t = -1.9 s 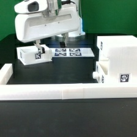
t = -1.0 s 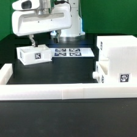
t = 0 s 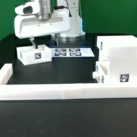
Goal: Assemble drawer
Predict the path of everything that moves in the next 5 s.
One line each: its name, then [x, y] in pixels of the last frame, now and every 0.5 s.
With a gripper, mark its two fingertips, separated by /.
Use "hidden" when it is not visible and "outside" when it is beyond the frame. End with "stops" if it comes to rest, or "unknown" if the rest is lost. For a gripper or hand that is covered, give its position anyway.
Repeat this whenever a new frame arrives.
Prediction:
white drawer with knob: [34, 55] [34, 55] [34, 55] [34, 54] [39, 54] [45, 53] [52, 53] [57, 53] [62, 53] [72, 55] [77, 57]
gripper: [37, 49]/[53, 46] [38, 56]/[53, 53] [41, 55]/[47, 54] [44, 54]/[45, 54] [50, 51]/[51, 51] [60, 49]/[61, 49] [63, 50]/[64, 50] [64, 50]/[65, 49] [66, 51]/[66, 50] [67, 52]/[67, 52] [69, 55]/[68, 55]

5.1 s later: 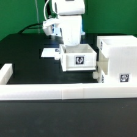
white drawer with knob: [77, 57] [82, 58] [84, 59] [85, 61] [88, 61] [91, 61] [96, 61] stops
gripper: [69, 55]/[69, 55] [74, 56]/[74, 55] [76, 56]/[76, 56] [76, 58]/[76, 57] [79, 58]/[79, 57] [81, 58]/[81, 58] [87, 58]/[87, 58] [88, 60]/[86, 57] [88, 50]/[85, 44] [73, 42]/[68, 37] [60, 57]/[57, 50]

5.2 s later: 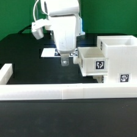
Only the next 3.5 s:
white drawer with knob: [97, 61] [97, 61] [106, 60] [107, 60] [106, 60] [108, 60] [114, 60] [115, 60]
gripper: [63, 62]/[60, 55] [75, 68]/[71, 59] [84, 66]/[80, 57] [87, 65]/[85, 56] [87, 66]/[85, 56] [86, 68]/[82, 59] [96, 66]/[91, 57] [91, 67]/[87, 57]

